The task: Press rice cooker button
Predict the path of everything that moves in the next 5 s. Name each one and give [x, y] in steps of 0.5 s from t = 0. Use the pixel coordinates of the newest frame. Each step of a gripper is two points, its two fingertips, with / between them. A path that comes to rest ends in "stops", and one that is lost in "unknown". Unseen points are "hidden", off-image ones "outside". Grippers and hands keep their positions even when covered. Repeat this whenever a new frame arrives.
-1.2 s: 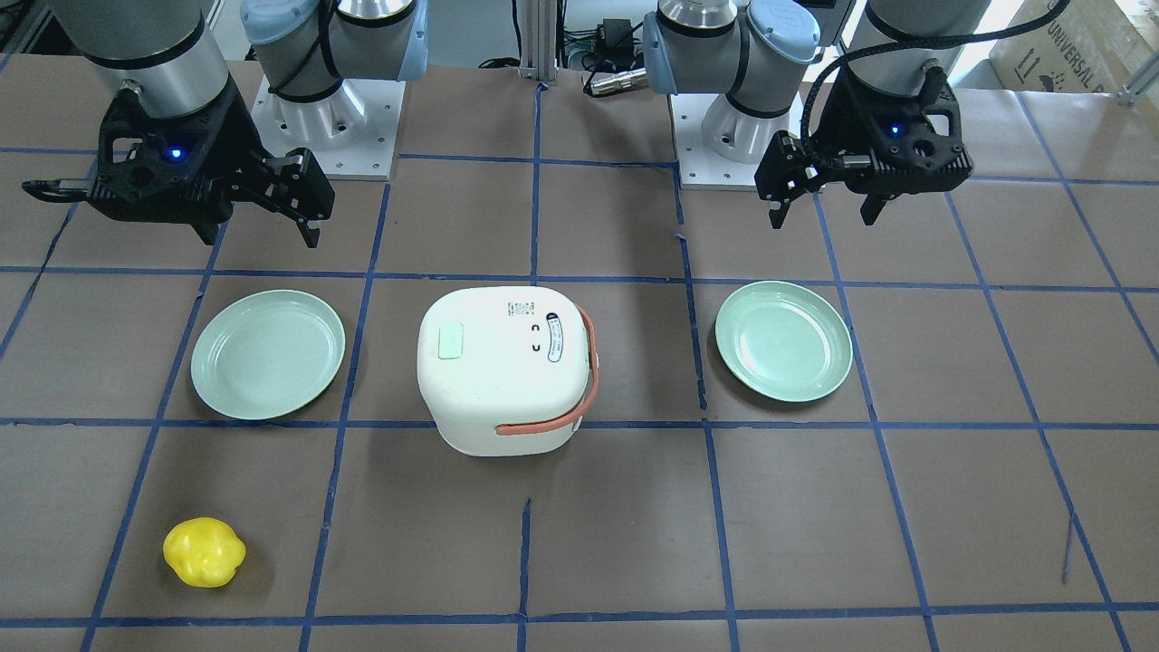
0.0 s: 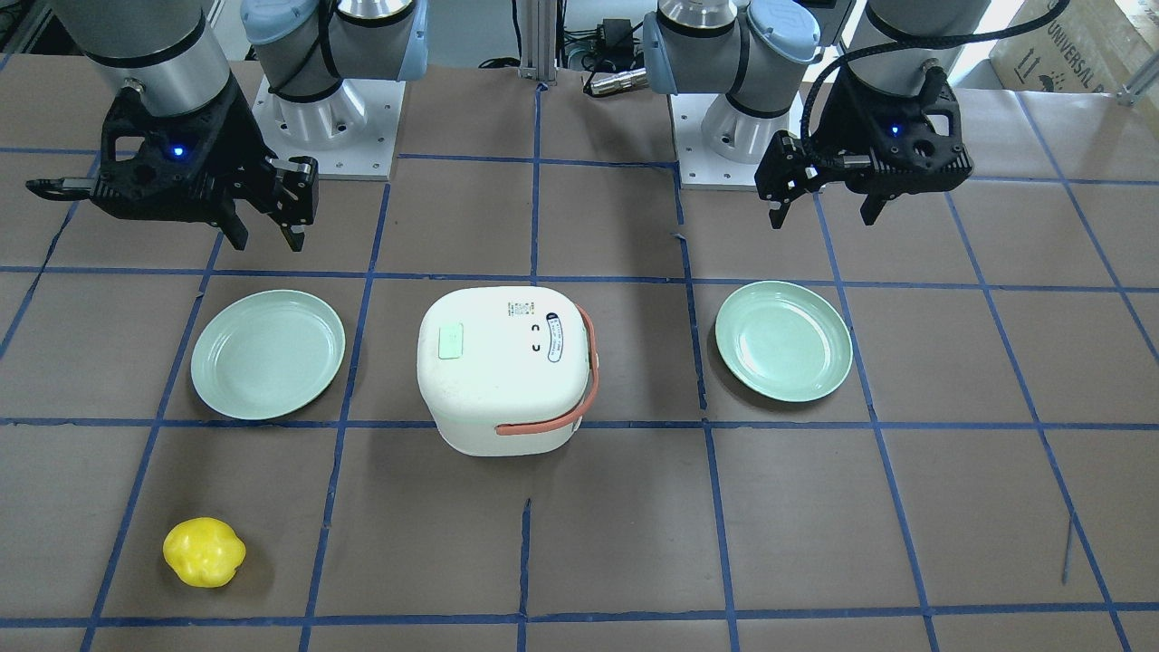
robot's right gripper: [299, 244]/[240, 244] [291, 247]/[291, 247] [350, 265]/[350, 265] [398, 296]/[397, 296] [415, 328]/[415, 328] [439, 326]/[439, 326] [446, 327]/[446, 327] [447, 334]/[447, 334] [448, 337]/[448, 337] [450, 339]/[449, 339] [452, 325]/[433, 331]

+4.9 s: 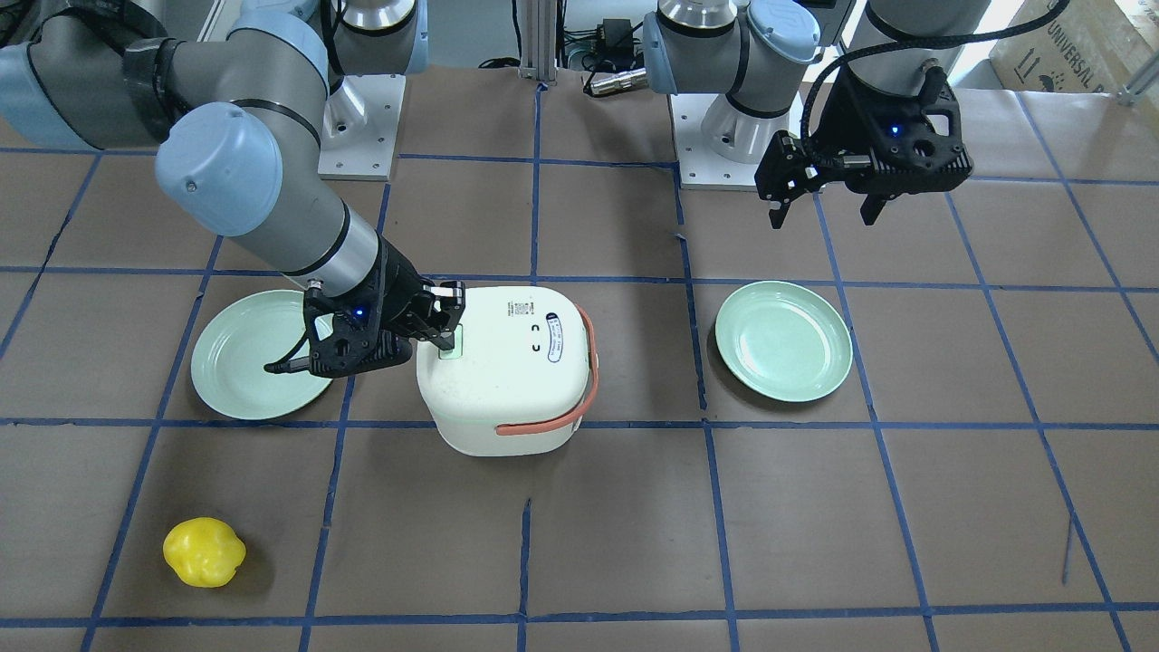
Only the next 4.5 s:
white rice cooker lid: [502, 335] [526, 324] [551, 314] [576, 303] stops
robot's right gripper: [448, 334]/[444, 335] [447, 290]/[378, 307] [386, 262]/[292, 275] [297, 246]/[199, 249] [268, 238]/[172, 234] [259, 257]/[165, 253] [274, 259]/[175, 257] [289, 263]/[190, 262] [287, 280]/[188, 279] [281, 291]/[180, 290]

